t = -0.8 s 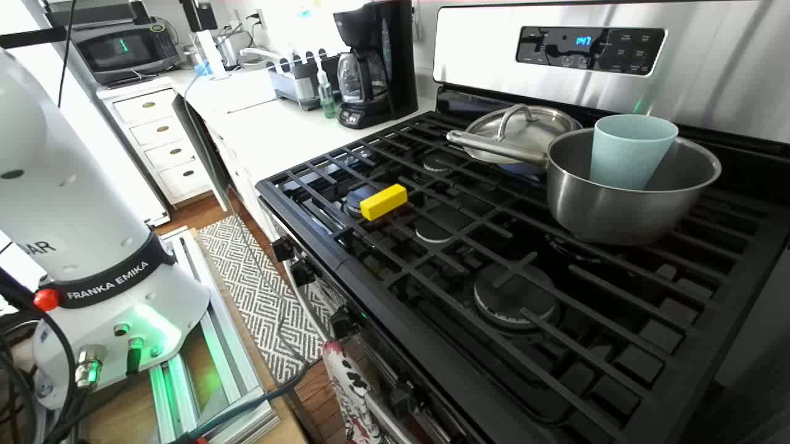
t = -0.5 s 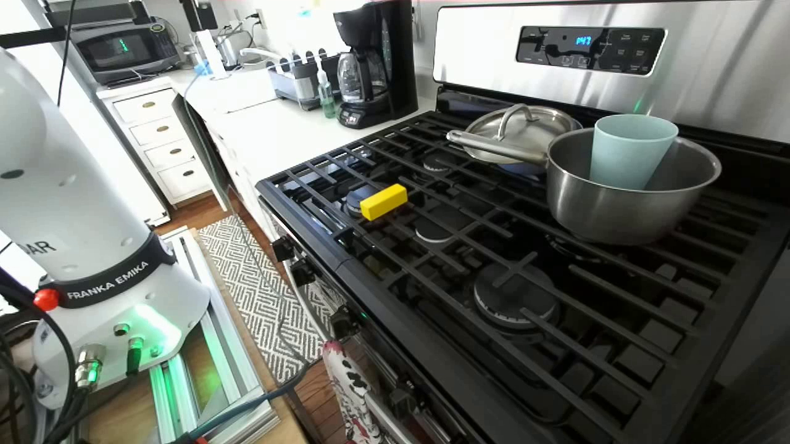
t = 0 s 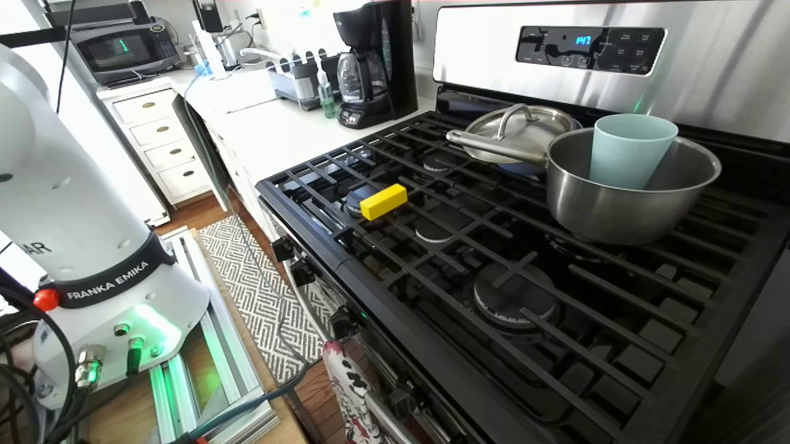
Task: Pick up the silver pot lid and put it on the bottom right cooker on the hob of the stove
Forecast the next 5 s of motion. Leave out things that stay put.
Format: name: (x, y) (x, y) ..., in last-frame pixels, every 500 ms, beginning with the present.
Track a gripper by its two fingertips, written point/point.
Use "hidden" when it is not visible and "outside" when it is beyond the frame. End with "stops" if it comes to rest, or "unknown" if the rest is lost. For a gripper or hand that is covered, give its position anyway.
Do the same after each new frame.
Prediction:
gripper: (217, 32)/(213, 31) (227, 41)/(241, 34) (239, 48)/(238, 35) (322, 81)/(318, 59) (359, 66)/(347, 48) (501, 9)/(450, 15) (517, 38)/(467, 34) (533, 59)/(488, 45) (555, 112)/(515, 96) (549, 125)/(511, 109) (541, 119)/(503, 104)

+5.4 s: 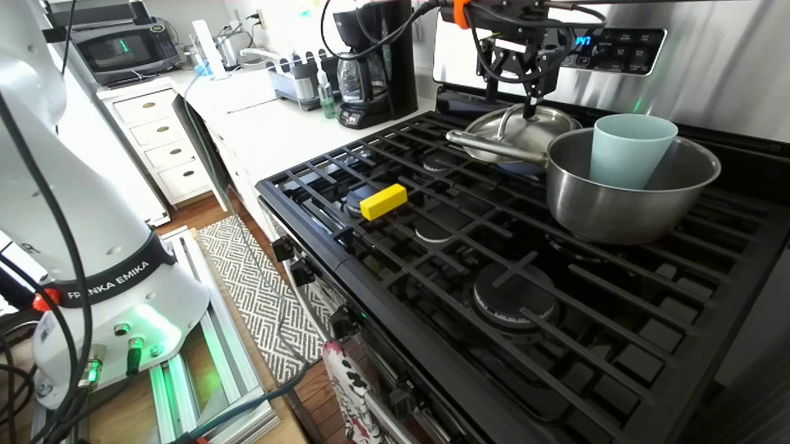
silver pot lid: (522, 133) (522, 133) (549, 115) (578, 96) (599, 88) (570, 142) (567, 173) (562, 252) (529, 291) (511, 304) (495, 305)
gripper: (528, 118)/(493, 105) (522, 125)/(502, 118) (519, 118)/(513, 116) (552, 54)/(545, 52) (600, 63)/(591, 60) (561, 118)/(555, 114) (562, 131)/(557, 126) (556, 223)/(552, 213) (530, 268)/(527, 257) (500, 282)/(499, 272) (487, 289)/(486, 280)

